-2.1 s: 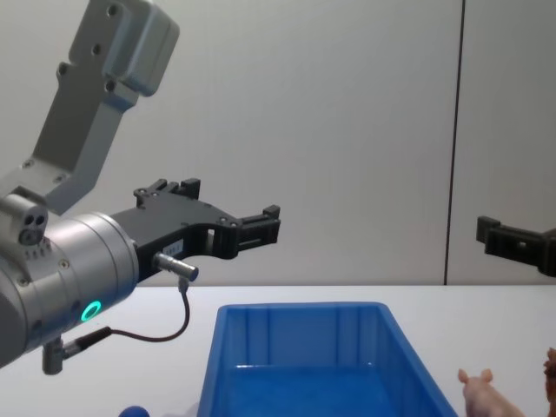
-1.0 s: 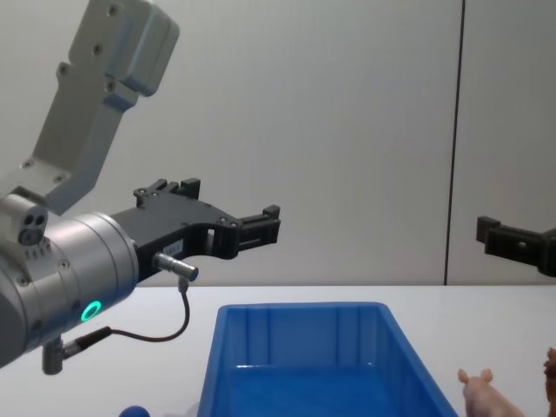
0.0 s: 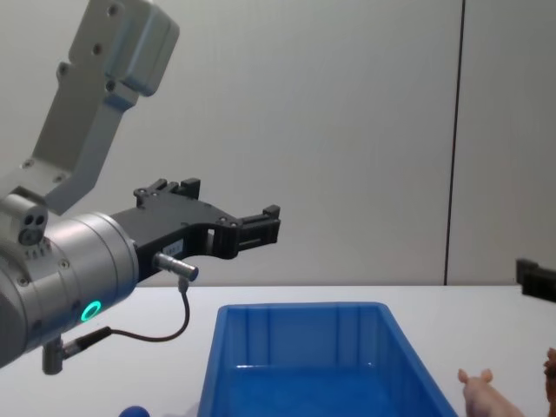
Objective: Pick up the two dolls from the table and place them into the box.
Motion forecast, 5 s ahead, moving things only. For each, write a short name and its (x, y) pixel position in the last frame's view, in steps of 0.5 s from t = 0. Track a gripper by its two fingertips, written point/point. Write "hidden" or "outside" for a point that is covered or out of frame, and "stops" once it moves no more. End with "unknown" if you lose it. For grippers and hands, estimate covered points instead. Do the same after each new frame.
brown toy lion: (552, 382) (552, 382) (552, 382) (550, 382) (546, 356) (509, 329) (421, 351) (333, 373) (298, 377) stops
robot's right gripper: (520, 274)/outside (539, 334)/outside (541, 395)/outside outside outside (536, 323)/outside (446, 285)/(468, 282) (353, 294)/(387, 287) (346, 302)/(412, 289) (416, 300)/(493, 287) (466, 346)/(547, 332)

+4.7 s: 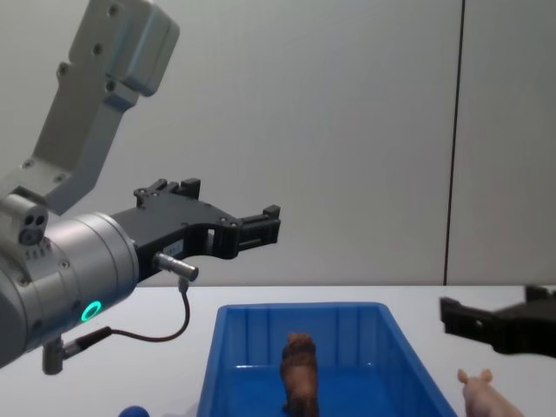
pink toy pig: (488, 400) (488, 400) (488, 400) (488, 393) (474, 345) (416, 299) (365, 374) hidden hidden hidden hidden
robot's left gripper: (195, 190)/(269, 217) (195, 190)/(269, 217) (195, 190)/(269, 217) (195, 190)/(269, 217) (195, 190)/(269, 217) (195, 190)/(269, 217) (195, 190)/(269, 217) (195, 190)/(269, 217) (195, 190)/(269, 217) (195, 191)/(269, 218) (170, 220)/(245, 245)
robot's right gripper: (444, 312)/(524, 299) (469, 375)/(550, 360) outside/(535, 414) outside (467, 365)/(497, 357) (405, 293)/(434, 287) (357, 298)/(405, 290) (372, 300)/(446, 291) (457, 289)/(538, 283) (500, 285)/outside (514, 283)/outside

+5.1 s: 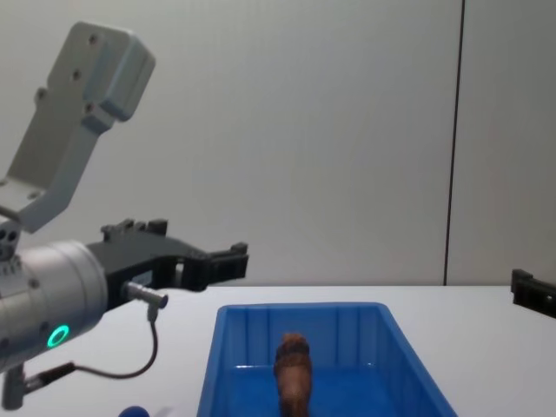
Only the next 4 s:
rounded blue toy: (134, 413) (134, 413) (134, 413) hidden (131, 413) (120, 413) (123, 392) (157, 308) (227, 259)
robot's left gripper: (164, 228)/(238, 252) (127, 290)/(203, 310) (105, 348)/(182, 366) (95, 377)/(173, 395) (97, 402)/outside (111, 415)/outside (124, 371)/(141, 376) (164, 281)/(177, 285) (232, 226)/(244, 229)

